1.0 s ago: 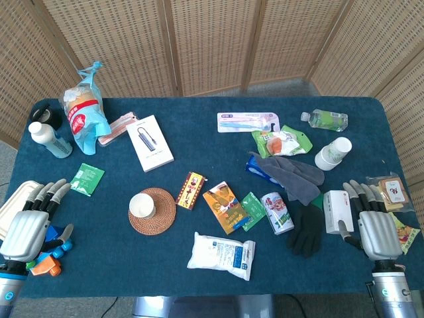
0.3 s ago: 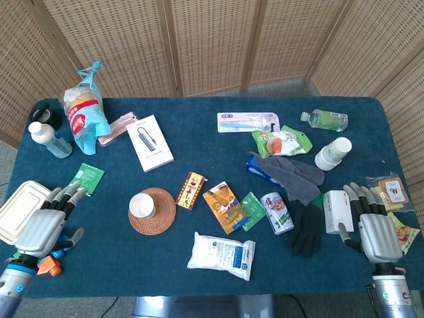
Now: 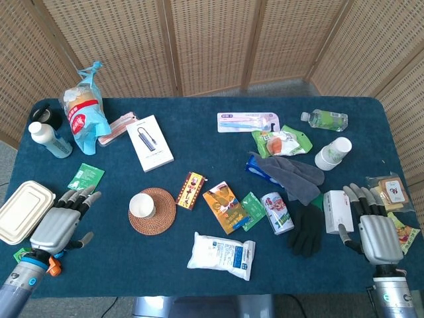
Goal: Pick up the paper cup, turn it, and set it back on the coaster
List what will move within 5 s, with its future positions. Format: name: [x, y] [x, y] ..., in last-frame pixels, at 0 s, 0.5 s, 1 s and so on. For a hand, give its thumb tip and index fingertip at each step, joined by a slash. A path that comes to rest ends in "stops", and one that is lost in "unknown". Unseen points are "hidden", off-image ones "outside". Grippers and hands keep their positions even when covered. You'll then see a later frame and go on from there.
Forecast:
white paper cup: [142, 206] [142, 206] [142, 206] [145, 207] [146, 208] [142, 206] [137, 206] hidden [132, 205] hidden [133, 205]
left robot hand: [91, 234]/[100, 193] [115, 228]/[126, 191] [132, 227]/[144, 191] [140, 226]/[152, 192] [144, 220]/[154, 193] [142, 217]/[152, 194] [137, 216]/[147, 198] [133, 215]/[149, 202] [134, 213]/[160, 196] [134, 214]/[163, 188] [127, 217]/[146, 189]
right robot hand: [341, 225]/[345, 187] [343, 227]/[347, 189] [345, 228]/[349, 190] stops

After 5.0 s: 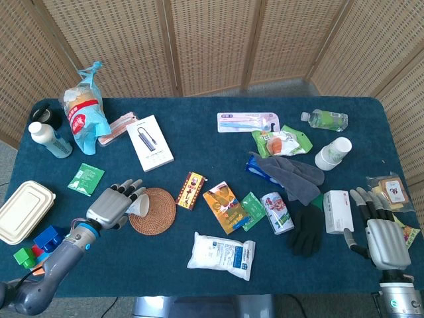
white paper cup: [133, 205] [132, 209] [131, 214] [132, 216] [133, 219] [130, 209] [130, 195] [135, 195] [140, 202] [145, 209] [146, 211]
left robot hand: [127, 217]/[144, 189] [112, 221]/[128, 190] [117, 220]/[132, 192] [120, 222]/[134, 199] [122, 225]/[136, 205] [117, 215]/[132, 195] [119, 203]/[135, 184] [128, 202]/[146, 196] [134, 208]/[155, 200] [136, 213]/[160, 197] [124, 214]/[147, 184]

